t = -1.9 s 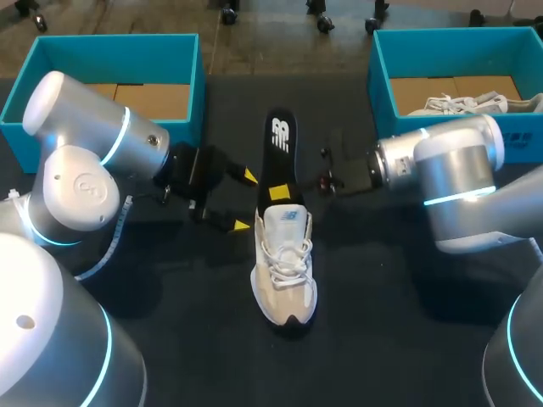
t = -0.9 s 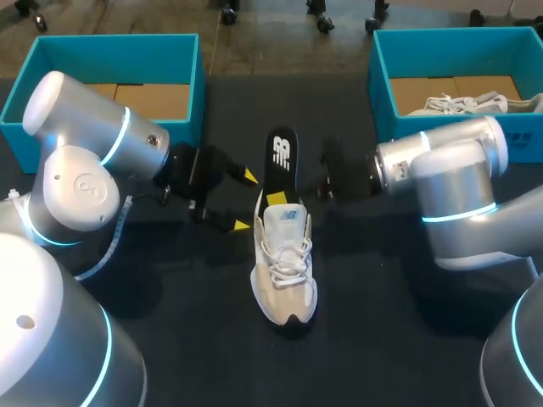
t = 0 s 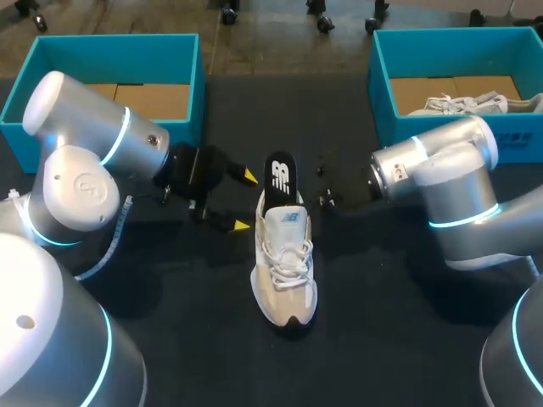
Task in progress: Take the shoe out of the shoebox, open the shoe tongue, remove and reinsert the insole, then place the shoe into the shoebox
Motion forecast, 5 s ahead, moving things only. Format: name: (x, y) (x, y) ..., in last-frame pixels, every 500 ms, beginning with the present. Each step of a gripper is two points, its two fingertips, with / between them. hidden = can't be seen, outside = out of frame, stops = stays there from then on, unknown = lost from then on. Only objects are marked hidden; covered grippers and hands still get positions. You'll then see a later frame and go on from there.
black insole with white logo: (283, 227) (282, 230) (281, 232) (282, 238) (283, 245) (283, 251) stops
robot's right gripper: (272, 220)/(272, 220) (269, 207)/(272, 206) (274, 199)/(274, 199) (272, 223)/(273, 223) (270, 211)/(274, 210) (275, 201)/(275, 201) (276, 223)/(276, 223) (269, 214)/(274, 214) (262, 201)/(269, 199) (254, 170)/(262, 166) (264, 170)/(269, 169)

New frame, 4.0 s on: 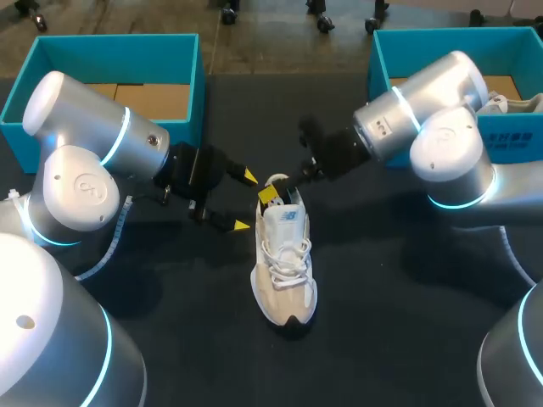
robot's left gripper: (253, 187)/(247, 226) (253, 187)/(247, 226) (253, 187)/(247, 226) (253, 187)/(247, 226) (253, 187)/(247, 226) (244, 179)/(238, 217) (220, 156)/(213, 192) (206, 141)/(199, 176) (196, 129)/(188, 164) stops
robot's right gripper: (262, 201)/(269, 199) (254, 170)/(262, 166) (264, 170)/(269, 169) (272, 168)/(272, 168) (274, 162)/(274, 162) (291, 175)/(291, 175) (290, 190)/(290, 190) (285, 191)/(285, 191) (284, 195)/(284, 195) (279, 209)/(279, 209) (283, 217)/(283, 217)

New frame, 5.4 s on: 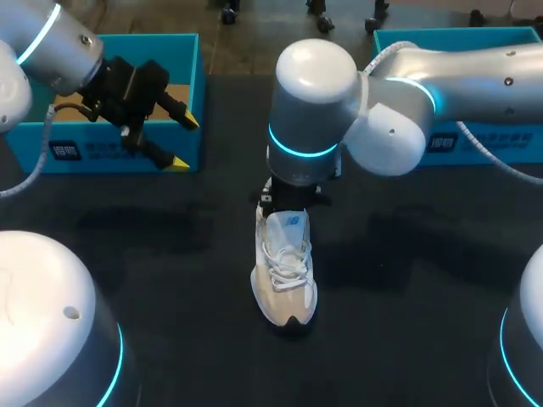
robot's right gripper: (284, 228)/(284, 228) (286, 233)/(286, 233) (287, 215)/(287, 215) (282, 222)/(282, 222) (283, 214)/(283, 214) (277, 218)/(277, 218) (285, 218)/(285, 218) (285, 228)/(292, 228) (264, 226)/(304, 221) (260, 226)/(305, 219) (257, 218)/(303, 211)

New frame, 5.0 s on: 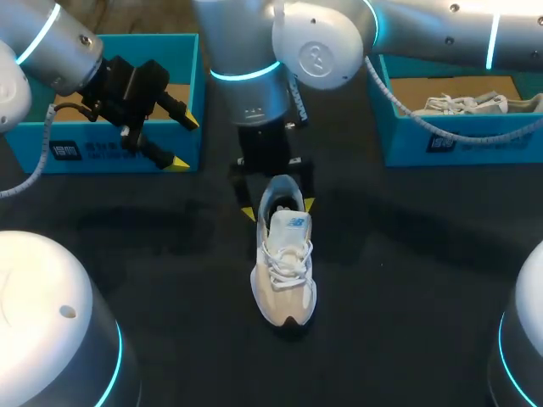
white and beige sneaker: (284, 253) (284, 253) (284, 253) (284, 253) (284, 253) (284, 253) (284, 253) (284, 253) (284, 253) (284, 253) (283, 241)
black insole with white logo: (283, 257) (283, 257) (283, 257) hidden hidden (283, 257) (283, 257) (283, 257) (283, 257) (283, 257) (283, 246)
robot's right gripper: (257, 218)/(303, 211) (259, 218)/(308, 211) (276, 232)/(294, 230) (280, 237)/(293, 237) (279, 228)/(294, 227) (266, 206)/(300, 188) (261, 213)/(298, 185) (260, 194)/(279, 158) (281, 197)/(289, 161) (286, 204)/(291, 176) (289, 195)/(290, 189)

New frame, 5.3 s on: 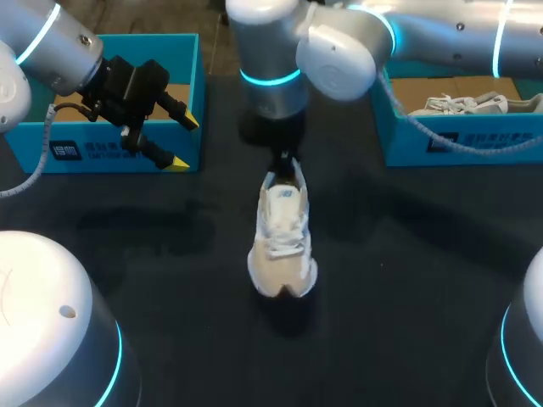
white and beige sneaker: (283, 228) (287, 180) (317, 154) (332, 149) (395, 122) (464, 89) (478, 85) (502, 75) (524, 49) (536, 30) (509, 24)
black insole with white logo: (283, 233) (287, 187) (316, 161) (331, 156) (394, 129) (460, 97) hidden hidden hidden hidden hidden
robot's right gripper: (292, 182)/(294, 177) (301, 131)/(304, 126) (331, 97)/(334, 92) (334, 99)/(337, 94) (390, 69)/(391, 63) (452, 33)/(453, 28) (459, 30)/(459, 25) (475, 28)/(475, 23) (499, 10)/(499, 5) outside outside

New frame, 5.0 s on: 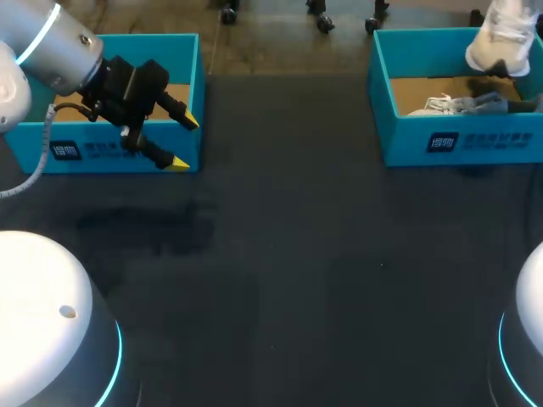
white and beige sneaker: (509, 24) (496, 19) (484, 15) (471, 10) (470, 19) (468, 28) (466, 41) (464, 56) (463, 64) (461, 73) (458, 78)
robot's right gripper: outside (532, 1)/outside (532, 1)/outside (534, 2)/(540, 1) (533, 15)/(540, 15) (532, 17)/(538, 16) (532, 35)/(539, 34) (529, 51)/(535, 50) (529, 57)/(535, 57) (522, 67)/(528, 67) (515, 76)/(520, 75)

